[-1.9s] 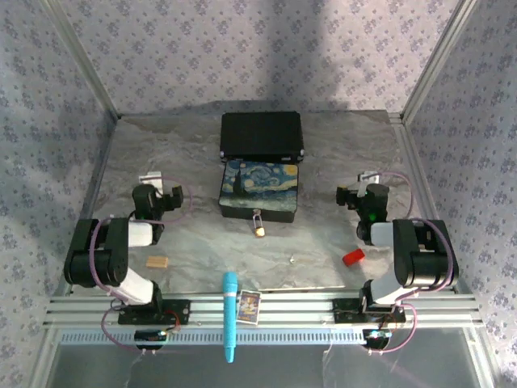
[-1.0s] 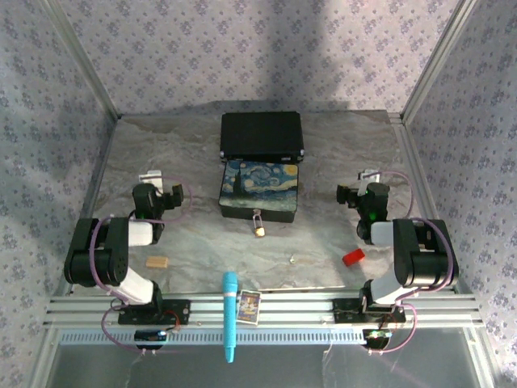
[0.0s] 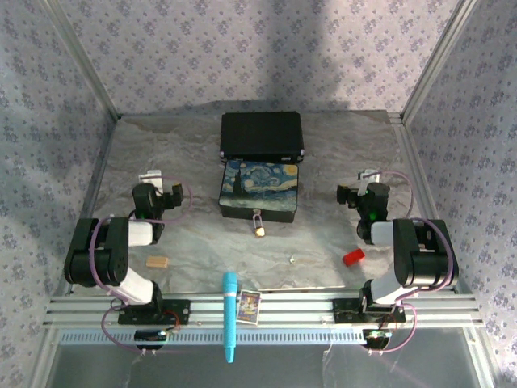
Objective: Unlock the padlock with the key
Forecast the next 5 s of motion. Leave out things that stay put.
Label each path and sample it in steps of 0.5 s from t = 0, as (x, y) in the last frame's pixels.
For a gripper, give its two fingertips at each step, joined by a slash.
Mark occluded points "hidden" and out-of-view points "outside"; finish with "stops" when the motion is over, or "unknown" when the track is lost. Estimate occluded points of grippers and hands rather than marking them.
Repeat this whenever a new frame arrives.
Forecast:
robot's left gripper: (147, 188)/(174, 185) (139, 176)/(168, 173) (172, 189)/(192, 175) (228, 214)/(252, 209) (236, 225)/(261, 221) (236, 228)/(262, 224) (235, 226)/(261, 222) (235, 226)/(261, 221) (252, 230)/(268, 214) (274, 230)/(279, 210) (281, 227)/(282, 212)
robot's right gripper: (344, 185)/(372, 187) (351, 172)/(380, 174) (337, 185)/(362, 192) (300, 234)/(321, 234) (287, 257)/(302, 256) (288, 260)/(297, 259) (291, 260)/(296, 260) (297, 262)/(297, 262) (296, 239)/(296, 239) (278, 224)/(278, 224) (272, 224)/(272, 224)

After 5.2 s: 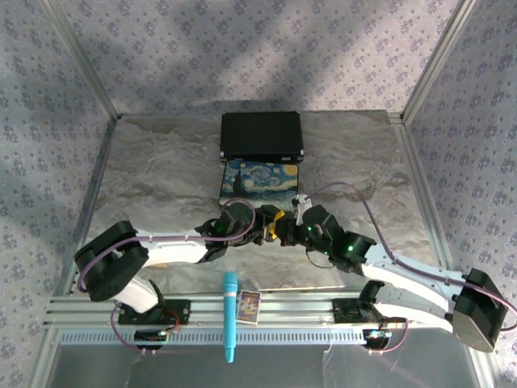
small silver key: hidden hidden hidden (272, 205) (267, 202) (268, 201) (269, 200) (270, 200) (273, 201) (279, 207) (285, 217)
robot's left gripper: (281, 226)/(283, 214) (279, 226)/(280, 223) (275, 218)/(275, 217) (268, 193)/(268, 193) (265, 190)/(265, 190) (266, 188)/(266, 188) (266, 188)/(266, 188) (267, 189)/(267, 189) (252, 200)/(263, 189) (235, 205)/(254, 197) (242, 225)/(258, 222)
robot's right gripper: (275, 224)/(275, 224) (283, 223)/(283, 223) (277, 223)/(292, 223) (275, 205)/(282, 207) (269, 206)/(271, 206) (268, 205)/(269, 205) (271, 205)/(272, 205) (272, 204)/(272, 204) (274, 205)/(274, 205) (283, 210)/(283, 210) (292, 222)/(292, 222)

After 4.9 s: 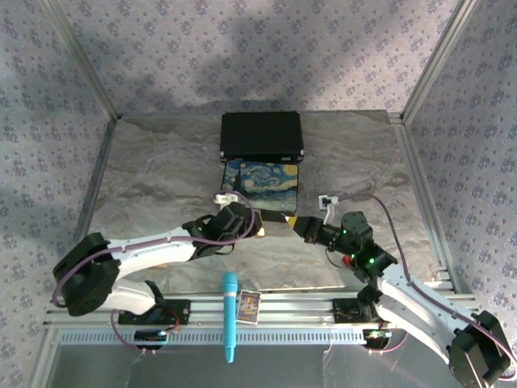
small silver key: (284, 216) (288, 222) (292, 229) (293, 230) (293, 230) (292, 230) (285, 230) (277, 230) (272, 230) stops
robot's left gripper: (240, 222)/(256, 219) (250, 227)/(266, 225) (252, 231)/(265, 229) (257, 231)/(262, 230) (256, 230)/(266, 228) (259, 229)/(263, 228) (259, 224)/(262, 223) (263, 223)/(265, 221) stops
robot's right gripper: (290, 220)/(290, 220) (295, 229)/(295, 229) (295, 232)/(296, 232) (295, 230)/(295, 230) (294, 231)/(295, 231) (295, 232)/(295, 232) (284, 235)/(284, 236) (276, 234)/(276, 234) stops

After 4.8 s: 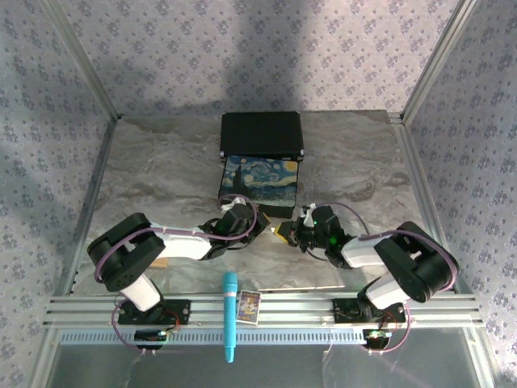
robot's right gripper: (275, 231)/(275, 231) (275, 229)/(275, 229) (275, 228)/(275, 228) (272, 224)/(272, 224) (273, 224)/(273, 224) (275, 224)/(283, 231) (281, 234)/(305, 234) (283, 232)/(298, 224) (274, 234)/(283, 226) stops

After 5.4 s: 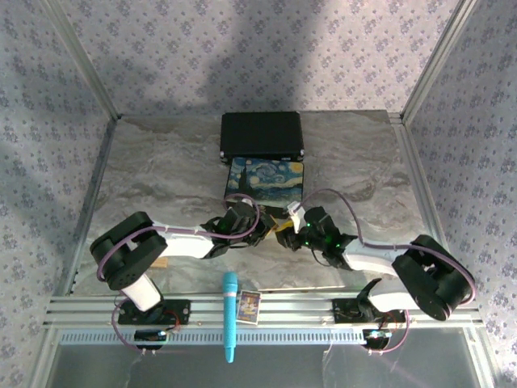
small silver key: (274, 230) (275, 233) (273, 234) (271, 234) hidden hidden hidden hidden (242, 234) (242, 234) hidden
Starry Night box: (263, 188) (263, 189) (262, 189) (259, 187) (252, 184) stops
robot's left gripper: (273, 226)/(275, 224) (272, 228)/(274, 226) (269, 229)/(271, 227) (262, 227)/(264, 226) (251, 226)/(255, 224) (242, 226)/(248, 226) (239, 226)/(245, 226) (240, 230)/(252, 231) (229, 214)/(259, 214) (198, 197)/(229, 194) (185, 201)/(216, 197)
robot's right gripper: (277, 231)/(283, 227) (278, 232)/(298, 223) (306, 206)/(331, 214) (294, 198)/(310, 203) (288, 194)/(301, 197) (286, 193)/(298, 196) (286, 193)/(298, 196) (286, 192)/(298, 195) (286, 192)/(312, 196) (271, 201)/(297, 202) (245, 226)/(262, 225)

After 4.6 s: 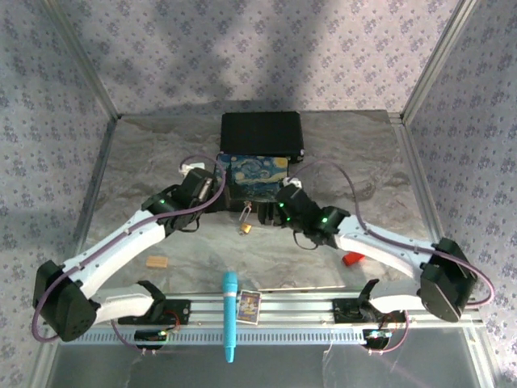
brass padlock: (246, 222) hidden hidden hidden hidden (259, 218) (260, 216) (261, 213) (262, 211) (267, 208) (267, 210)
Starry Night box: (249, 183) (249, 183) (249, 183) (249, 183) (253, 186) (259, 187) (261, 185) (262, 182) (263, 181) (268, 176) (270, 175)
robot's left gripper: (191, 197)/(221, 194) (187, 203)/(217, 199) (190, 206)/(219, 201) (189, 207)/(218, 202) (195, 205)/(224, 209) (224, 202)/(239, 215) (230, 197)/(238, 207) (230, 196)/(237, 205) (231, 195)/(238, 204) (224, 201)/(230, 210) (236, 184)/(246, 201)
robot's right gripper: (264, 209)/(287, 209) (242, 226)/(259, 224) (238, 227)/(252, 225) (242, 227)/(252, 225) (252, 230)/(260, 229) (259, 231)/(266, 231) (256, 227)/(262, 227) (256, 223)/(263, 224) (257, 220)/(263, 221) (265, 211)/(270, 213) (267, 212)/(272, 214)

